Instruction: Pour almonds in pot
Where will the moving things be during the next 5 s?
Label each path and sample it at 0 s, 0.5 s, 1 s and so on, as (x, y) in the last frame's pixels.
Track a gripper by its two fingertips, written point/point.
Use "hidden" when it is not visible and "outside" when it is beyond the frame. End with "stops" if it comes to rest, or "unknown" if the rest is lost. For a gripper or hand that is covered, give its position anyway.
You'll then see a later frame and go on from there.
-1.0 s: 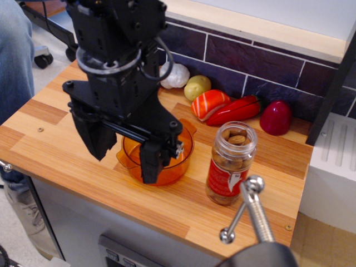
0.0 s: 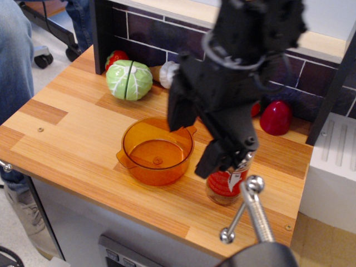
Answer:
clear almond jar with red label: (230, 164) (230, 164) (228, 164) (225, 163) (221, 162) (207, 166) (206, 158) (218, 148) (224, 155) (217, 129) (212, 108)
brown almonds: hidden (234, 142) (232, 141) (229, 140) (225, 139) (204, 141) (188, 139) (188, 133) (186, 147) (179, 131) (174, 120)
black robot gripper: (173, 130)/(200, 175) (245, 120)/(254, 167) (262, 139)/(269, 182) (244, 154)/(252, 193) (227, 145)/(220, 181) (208, 150)/(205, 188) (210, 154)/(214, 184) (227, 144)/(230, 168) (235, 149)/(240, 174) (227, 123)/(234, 146) (223, 102)/(232, 123)

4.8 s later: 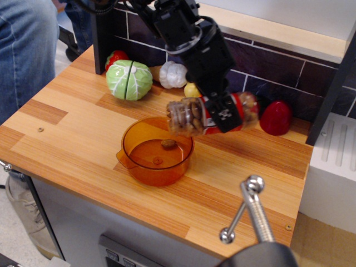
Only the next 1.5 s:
clear almond jar with red label: (213, 114) (212, 99) (211, 95) (205, 86)
brown almonds: (175, 121) (172, 118) (162, 141) (157, 152)
black robot gripper: (222, 108)/(231, 130) (223, 94)/(233, 112) (223, 90)/(233, 107) (218, 81)/(228, 99)

